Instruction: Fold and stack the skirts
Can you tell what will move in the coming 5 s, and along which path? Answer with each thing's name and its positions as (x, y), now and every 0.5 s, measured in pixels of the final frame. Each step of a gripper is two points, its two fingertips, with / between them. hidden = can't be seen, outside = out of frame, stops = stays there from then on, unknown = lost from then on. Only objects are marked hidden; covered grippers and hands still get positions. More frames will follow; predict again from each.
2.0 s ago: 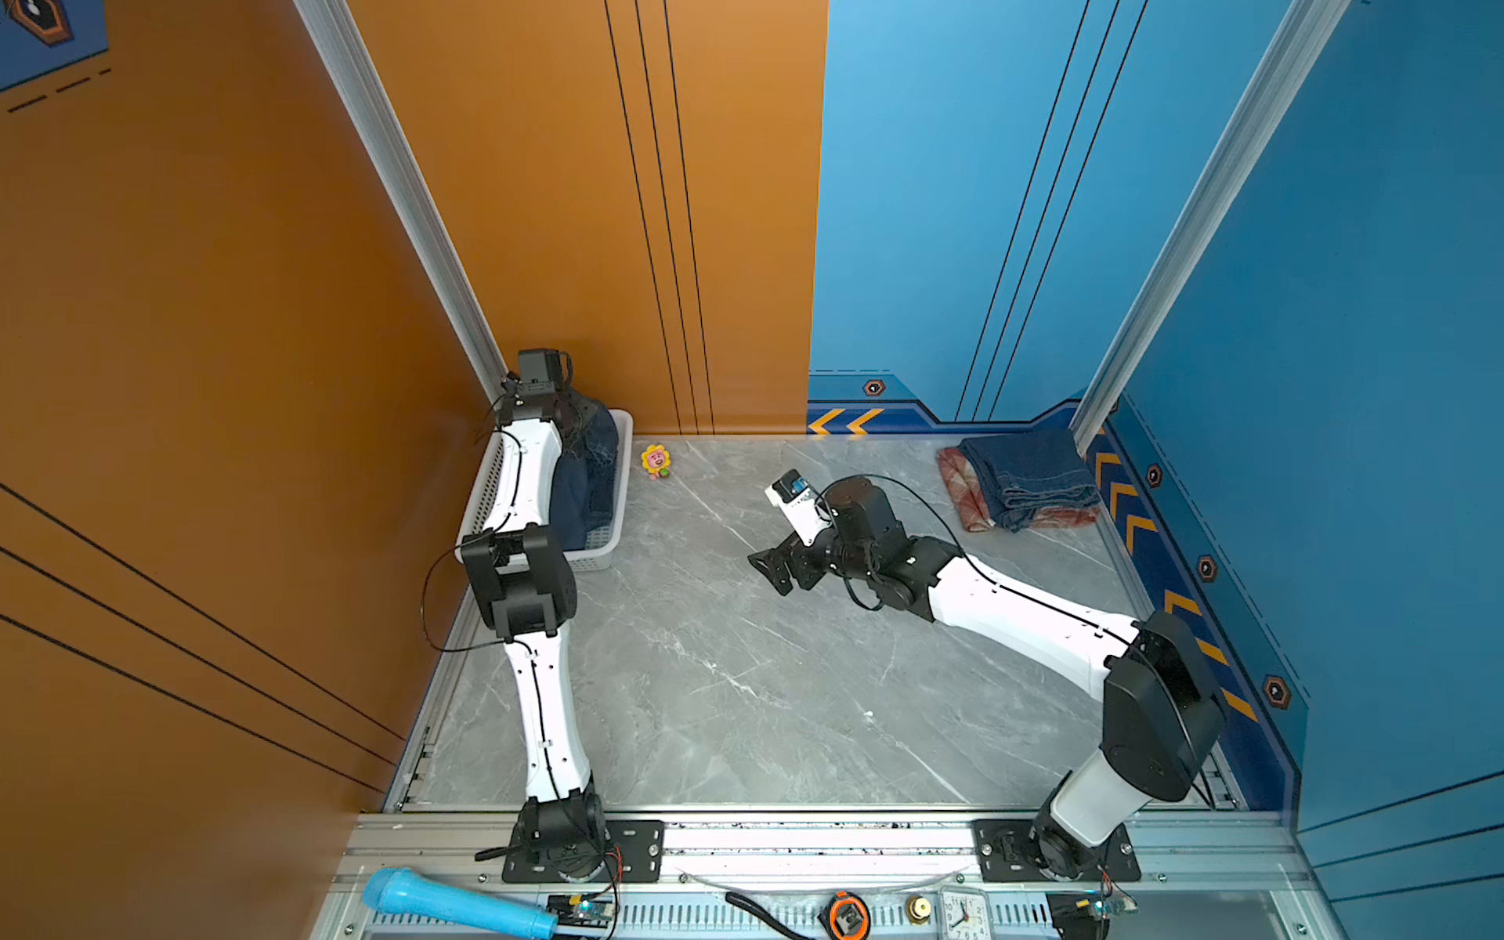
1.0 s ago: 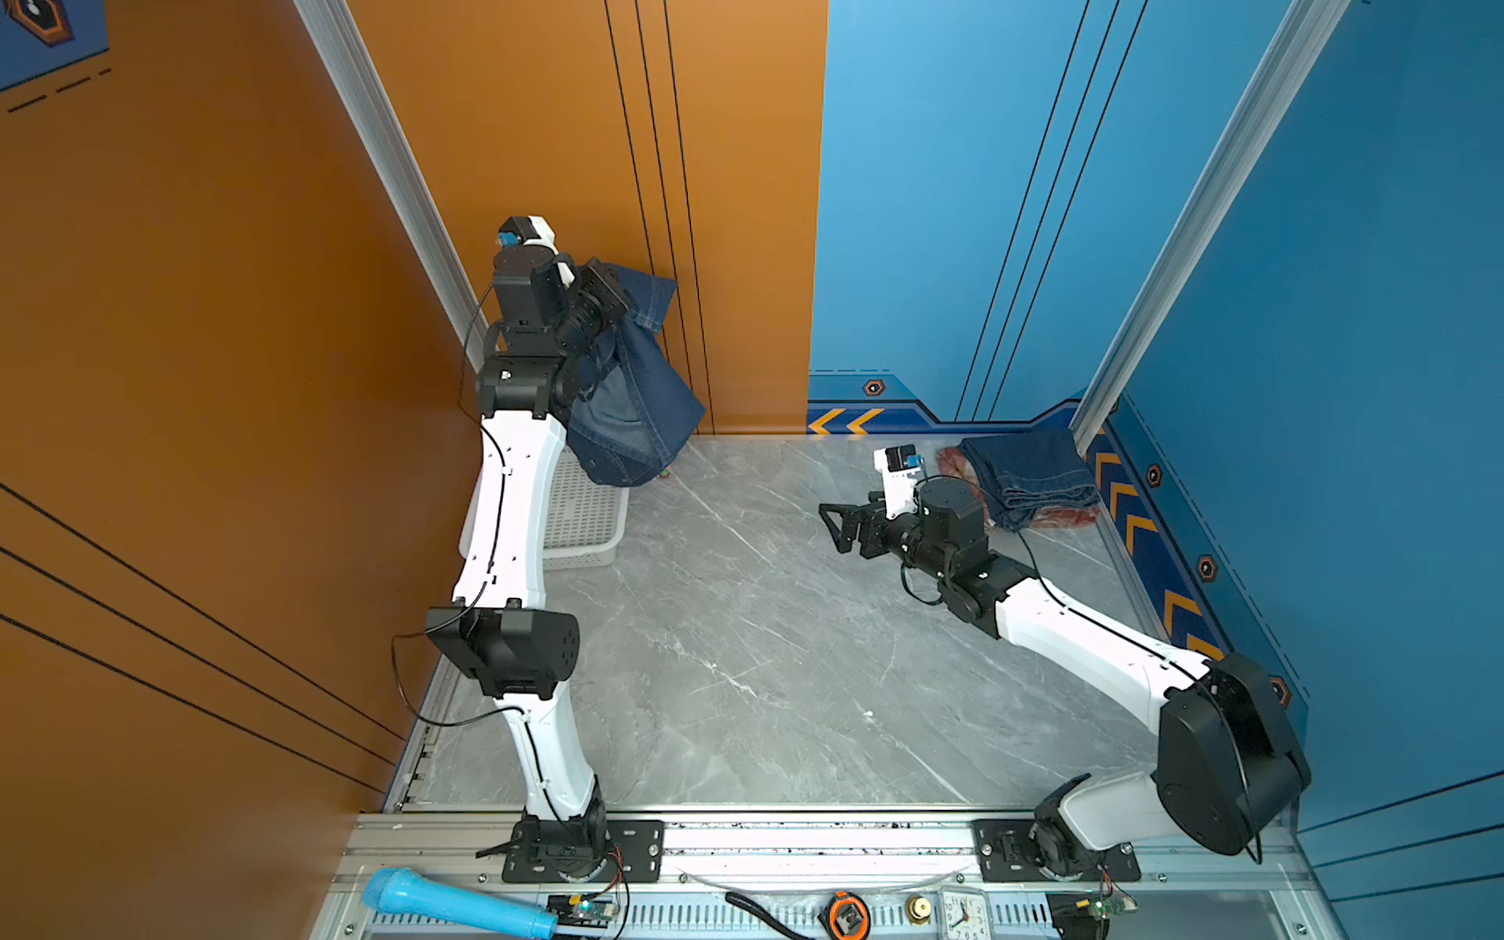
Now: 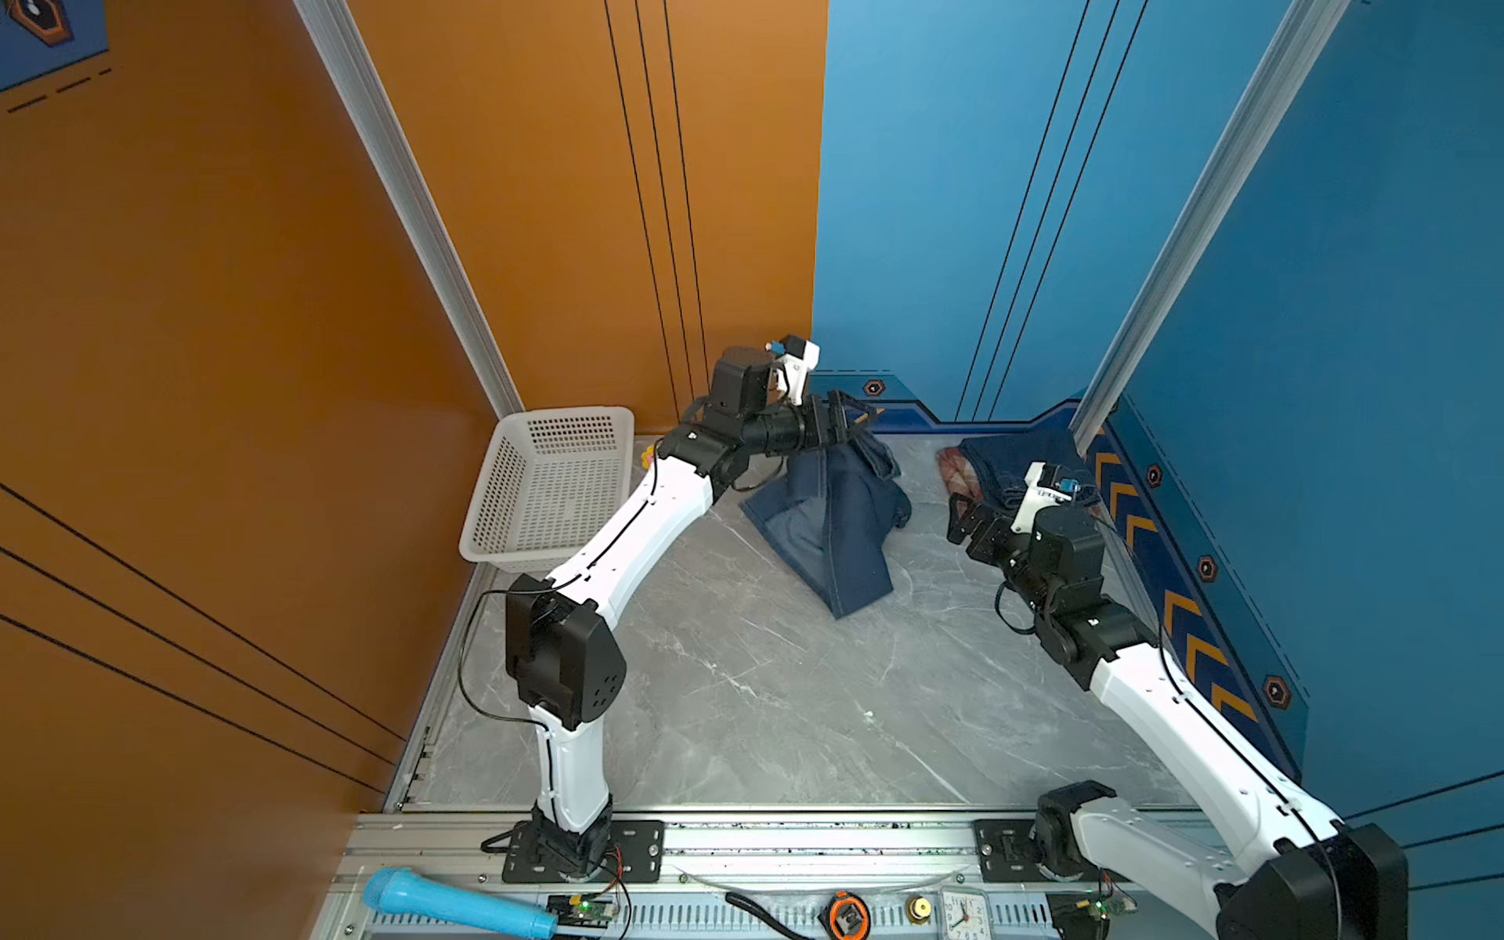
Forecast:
blue denim button skirt: (832, 512) (836, 533) (832, 541) (819, 503) (852, 547) (860, 562) (856, 556) (810, 593) (790, 611) stops
robot's left gripper: (843, 422)/(874, 411) (767, 461)/(802, 447) (755, 496)/(792, 478) (710, 500)/(747, 478) (692, 494)/(729, 470) (703, 507)/(740, 483) (708, 511)/(744, 487) (679, 498)/(715, 472) (677, 509)/(714, 481) (662, 539)/(700, 510) (661, 540)/(699, 511)
robot's right gripper: (953, 497)/(1004, 516) (913, 491)/(962, 511) (867, 534)/(890, 542) (830, 430)/(833, 431) (877, 496)/(907, 516) (935, 545)/(969, 576) (912, 517)/(917, 521) (803, 536)/(846, 528) (794, 525)/(840, 516) (759, 553)/(800, 541) (774, 545)/(775, 544)

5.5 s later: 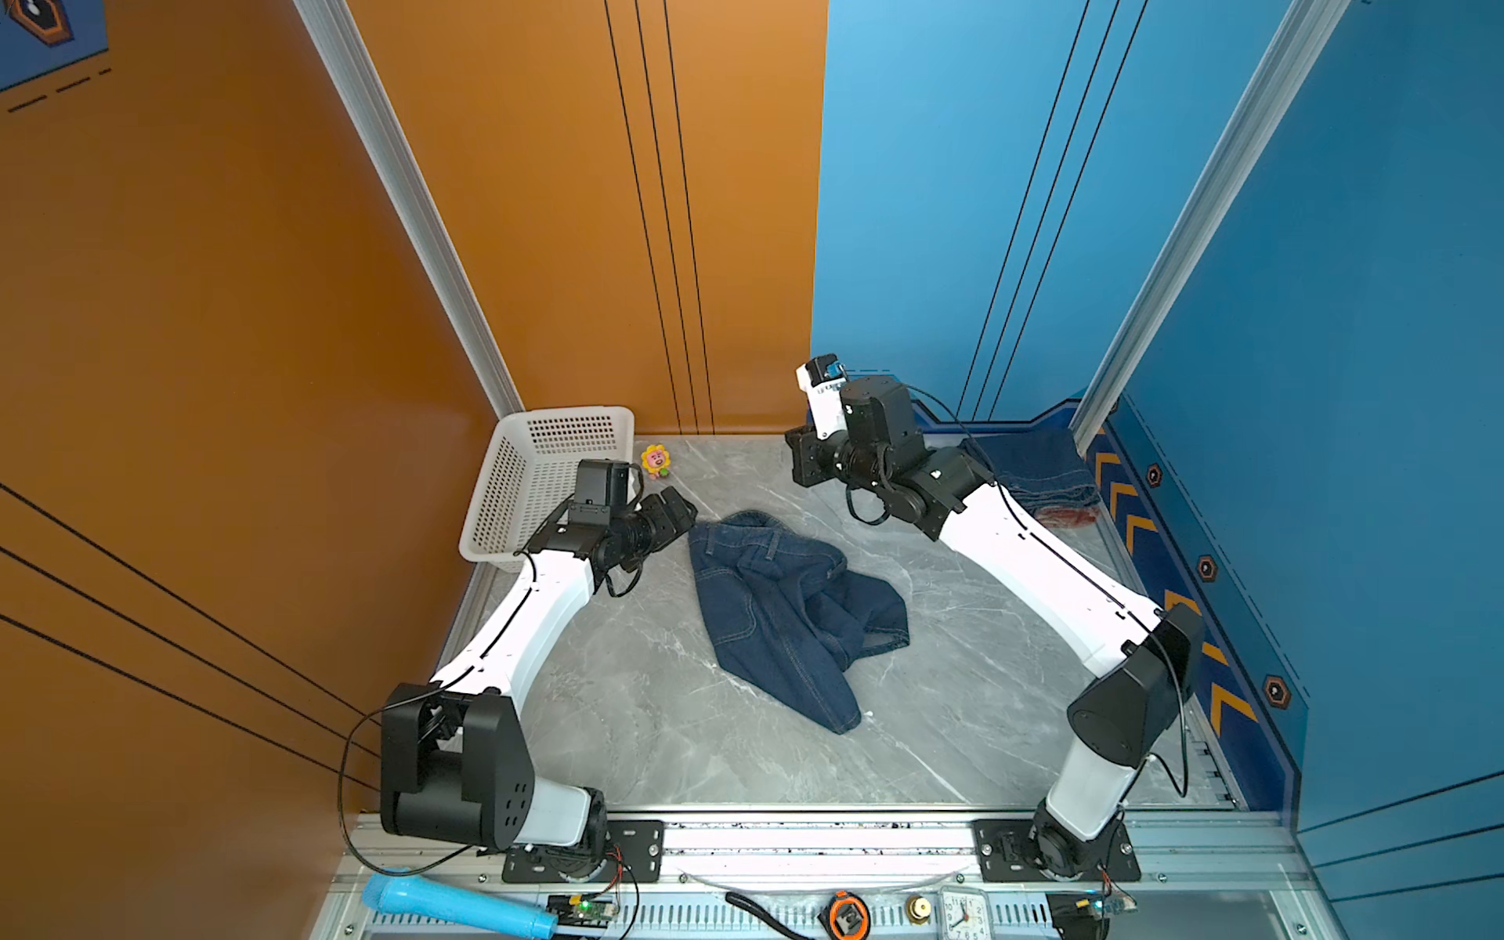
blue denim button skirt: (790, 611) (787, 609) (785, 607) (794, 592) (799, 552) (779, 539) (821, 596) (838, 626) stops
robot's left gripper: (656, 540)/(694, 510) (652, 545)/(691, 516) (654, 552)/(694, 523) (648, 547)/(688, 518) (643, 544)/(683, 515) (638, 539)/(678, 509) (637, 532)/(678, 502) (722, 505)/(768, 495) (795, 498)/(833, 505) (817, 514)/(853, 518) (842, 510)/(844, 510)
robot's right gripper: (787, 438)/(789, 437) (771, 532)/(808, 528) (767, 546)/(767, 546) (766, 462)/(767, 462) (780, 399)/(781, 399) (780, 383)/(781, 383) (929, 461)/(930, 461) (915, 542)/(915, 542) (906, 548)/(907, 548) (903, 540)/(903, 540) (913, 533)/(914, 533)

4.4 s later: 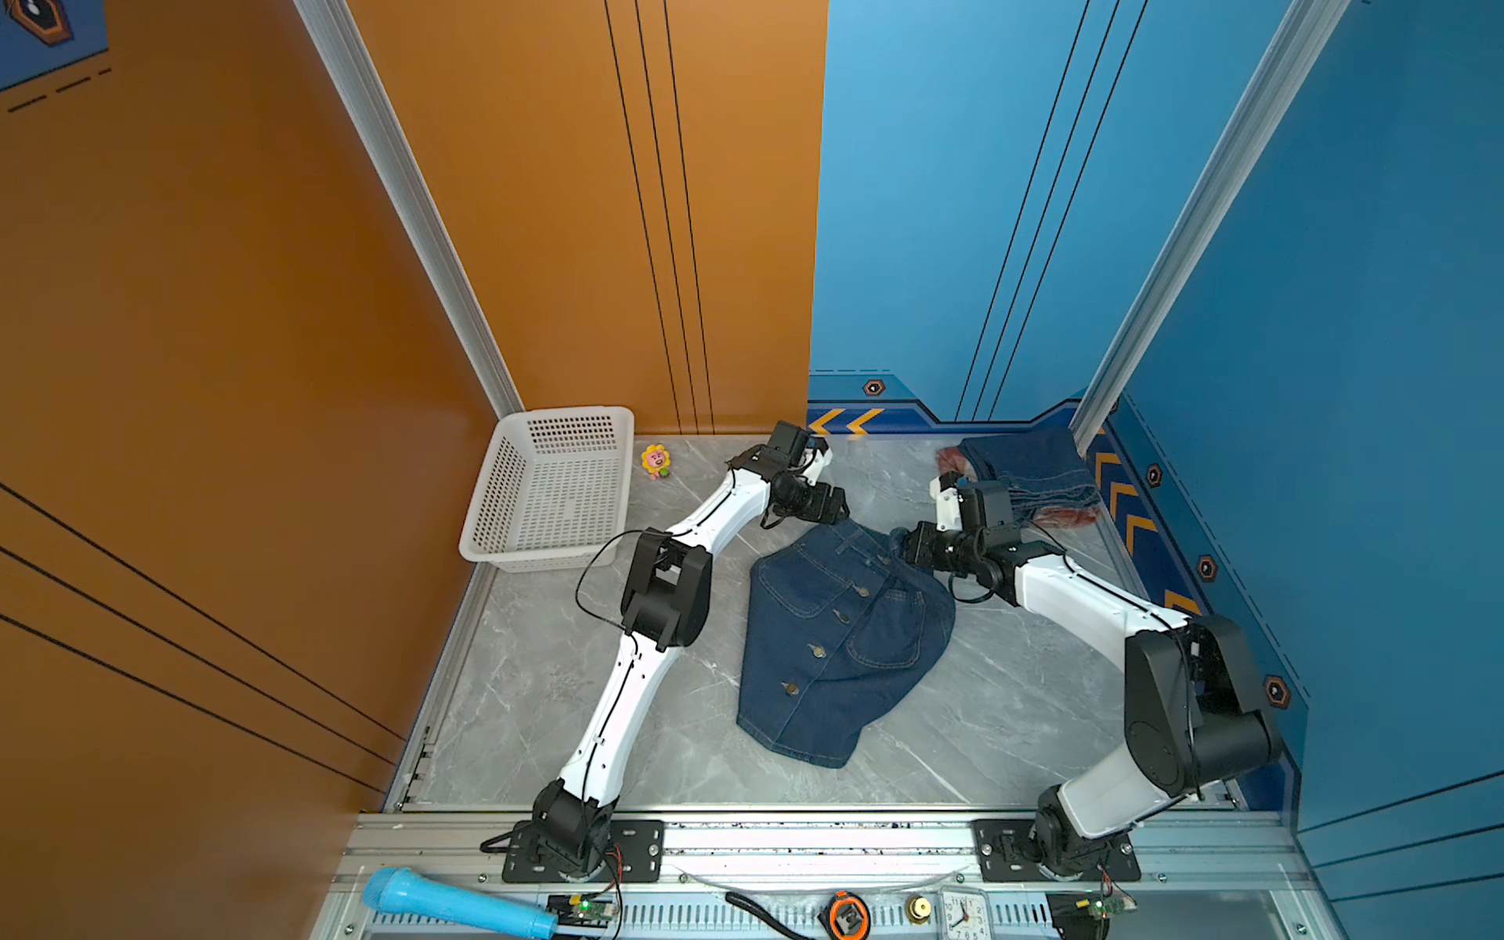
blue denim button skirt: (839, 630) (839, 623) (862, 552) (874, 512) (834, 601) (838, 615) stops
robot's left gripper: (813, 510)/(849, 515) (843, 520)/(844, 520) (795, 411)/(797, 411) (748, 449)/(750, 450) (721, 456)/(751, 457) (708, 488)/(753, 487) (714, 513)/(758, 514) (708, 518)/(751, 517) (711, 507)/(754, 505) stops
robot's right gripper: (903, 542)/(903, 542) (911, 535)/(912, 536) (951, 453)/(952, 453) (1027, 425)/(1028, 425) (932, 446)/(943, 449) (901, 486)/(941, 495) (898, 505)/(928, 510) (877, 496)/(914, 498) (881, 490)/(890, 490) (878, 474)/(879, 474) (906, 477)/(935, 482)

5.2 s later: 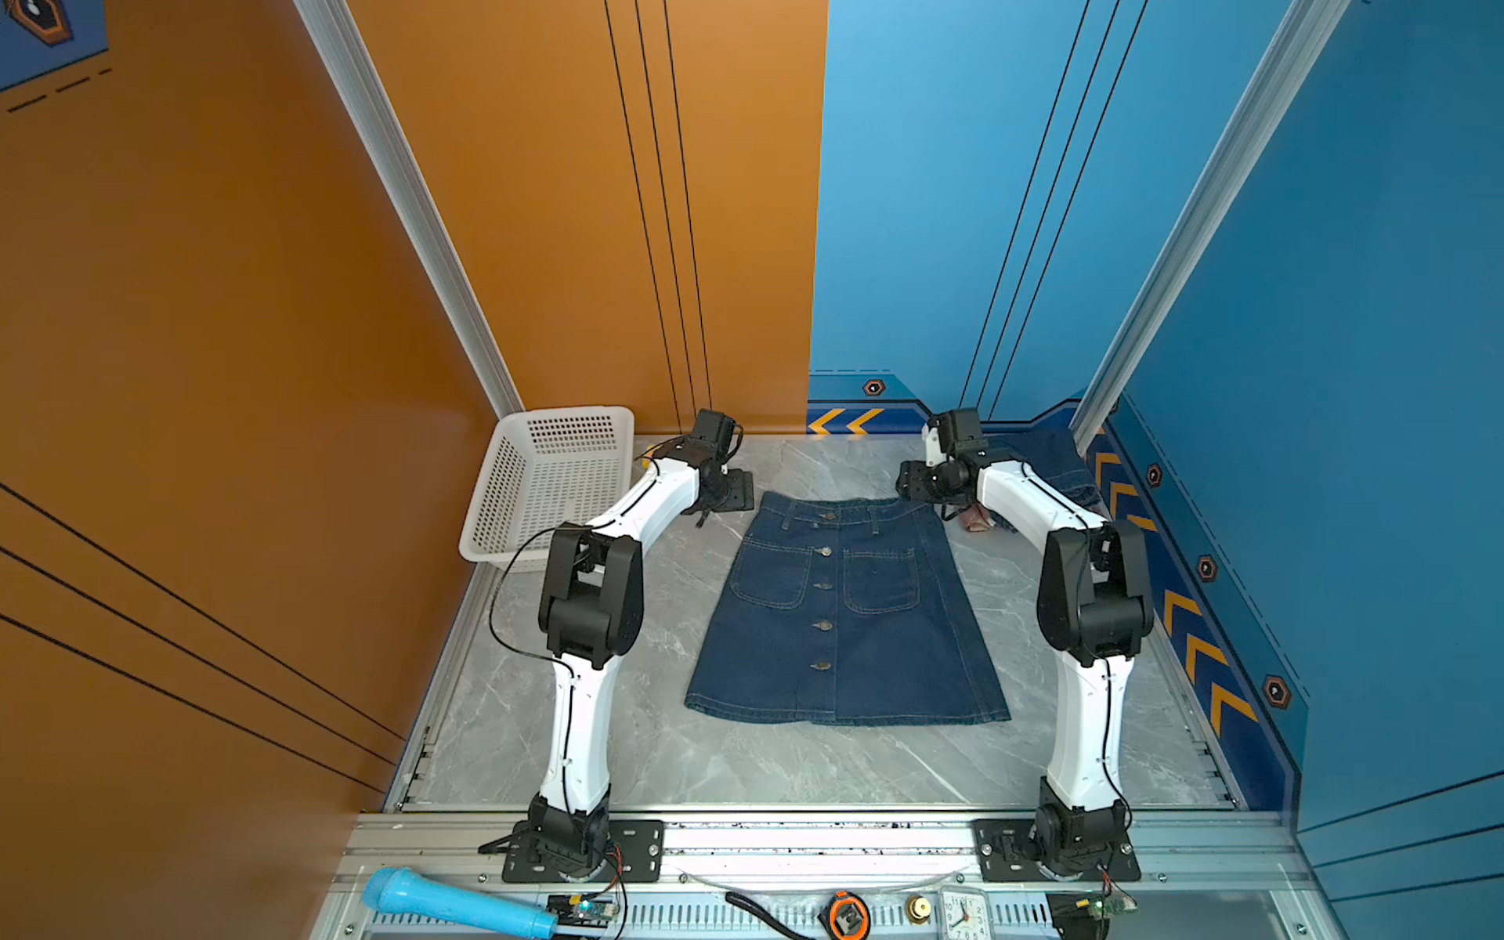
robot's left gripper: (704, 502)/(746, 499) (705, 505)/(747, 502) (706, 506)/(748, 503) (704, 492)/(746, 488) (721, 488)/(761, 483) (760, 508)/(797, 502) (763, 522)/(764, 522) (725, 524)/(751, 518) (728, 497)/(768, 493) (704, 570)/(744, 564) (688, 610)/(729, 601)
robot's right gripper: (898, 486)/(932, 489) (894, 499)/(915, 497) (902, 498)/(903, 497) (912, 474)/(913, 474) (909, 508)/(910, 508) (894, 500)/(895, 500) (882, 488)/(883, 488) (877, 464)/(885, 465) (902, 488)/(941, 496) (936, 594)/(970, 607) (957, 626)/(995, 642)

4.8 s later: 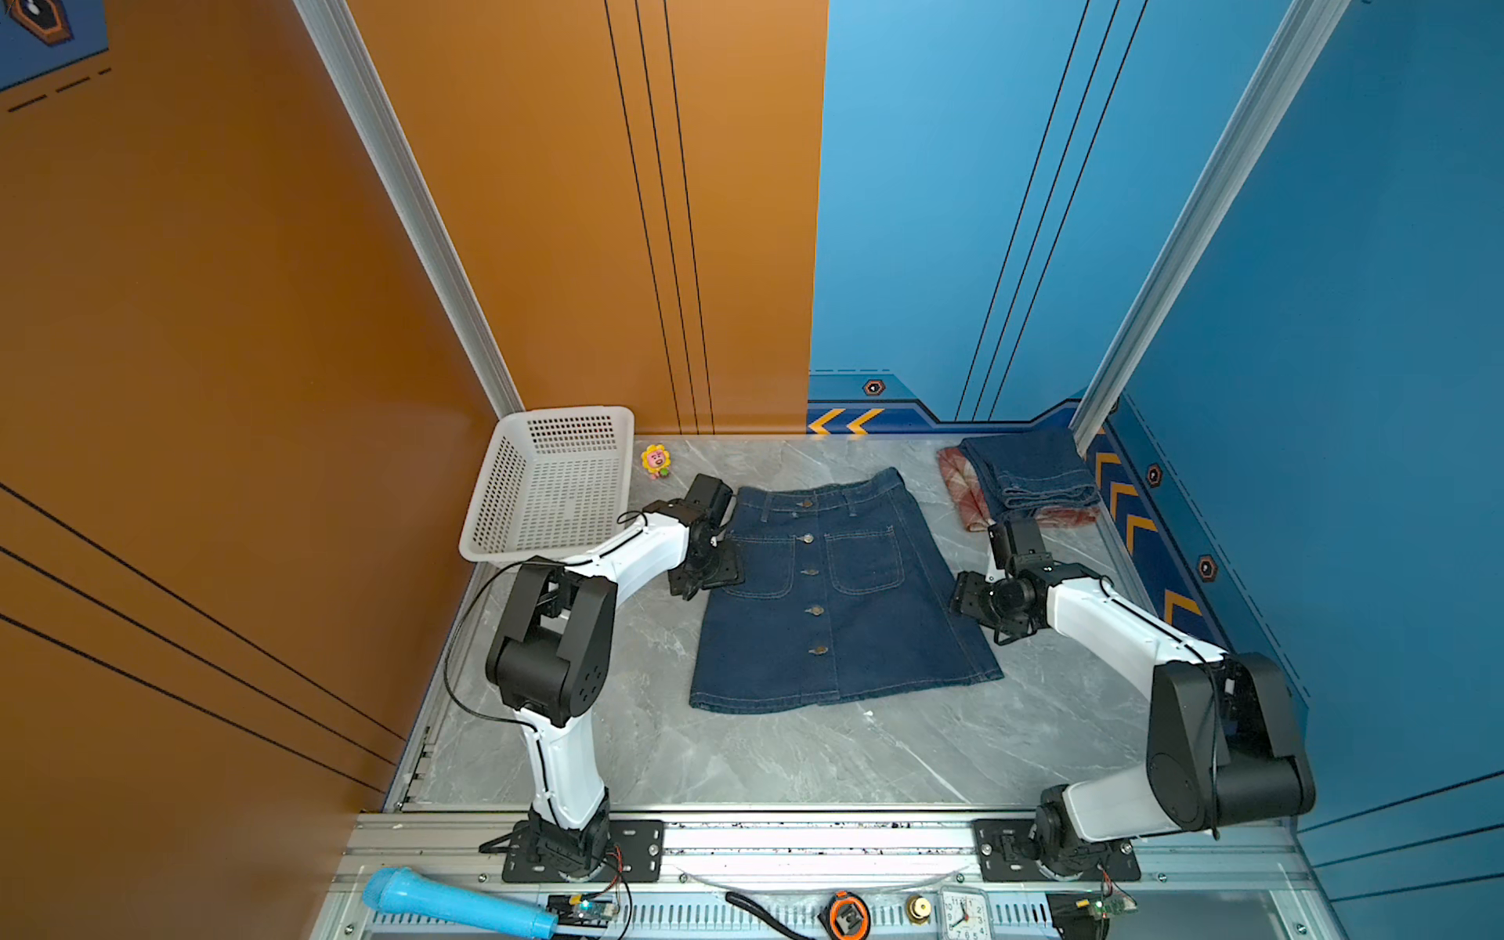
blue denim button skirt: (837, 599) (821, 599) (806, 599) (778, 589) (805, 591) (845, 589) (865, 587) (860, 604) (858, 620) (863, 624) (867, 628)
robot's left gripper: (696, 586)/(736, 578) (685, 622)/(725, 611) (703, 628)/(708, 626) (711, 622)/(711, 622) (733, 621)/(733, 621) (791, 647)/(812, 647) (688, 618)/(714, 604) (671, 596)/(698, 579) (679, 565)/(711, 548) (711, 582)/(748, 574) (723, 591)/(759, 585)
robot's right gripper: (950, 603)/(988, 617) (965, 646)/(986, 655) (941, 589)/(941, 589) (732, 619)/(733, 619) (828, 539)/(872, 543) (859, 503)/(904, 512) (766, 540)/(808, 531) (753, 564)/(783, 549) (764, 648)/(787, 618) (818, 574)/(859, 566) (921, 590)/(969, 603)

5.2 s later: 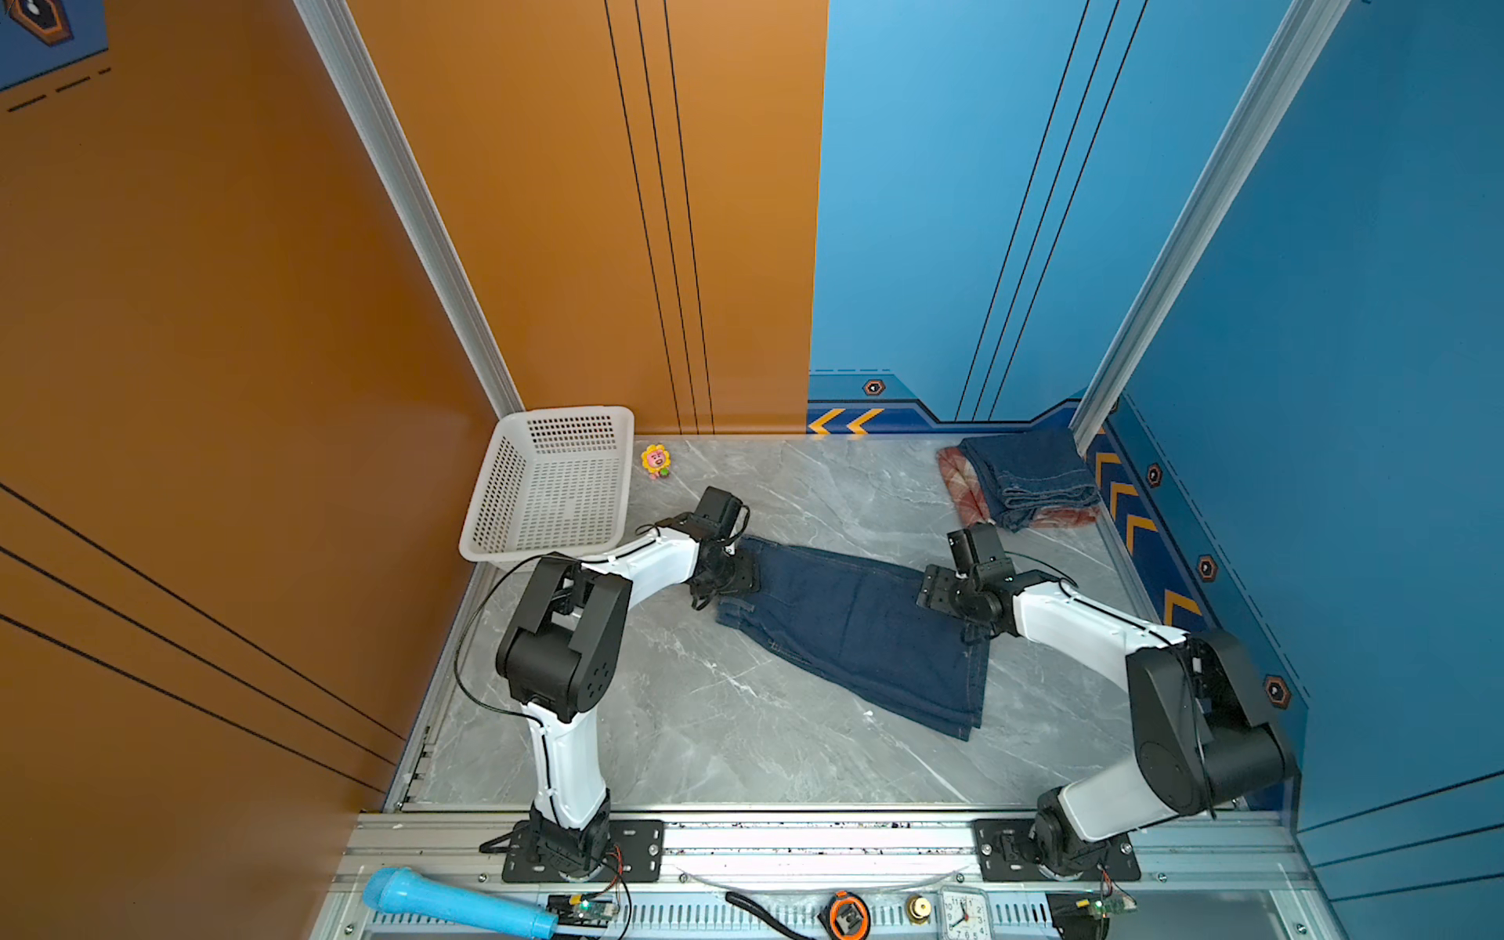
blue denim button skirt: (869, 630) (875, 627) (880, 625) (878, 621) (848, 613) (819, 604) (801, 599) stops
robot's left gripper: (722, 590)/(758, 584) (722, 590)/(758, 584) (736, 586)/(773, 583) (758, 583)/(761, 582) (701, 578)/(705, 578) (741, 541)/(744, 543) (786, 562)/(790, 564) (804, 567)/(841, 570) (797, 538)/(842, 533) (789, 598)/(809, 594) (833, 609)/(843, 608)
robot's right gripper: (926, 590)/(971, 605) (944, 573)/(983, 593) (976, 577)/(1014, 604) (967, 600)/(1001, 631) (930, 601)/(962, 624) (882, 592)/(887, 595) (849, 583)/(855, 587) (842, 569)/(862, 584) (868, 569)/(893, 592) (847, 580)/(883, 604) (839, 575)/(873, 602)

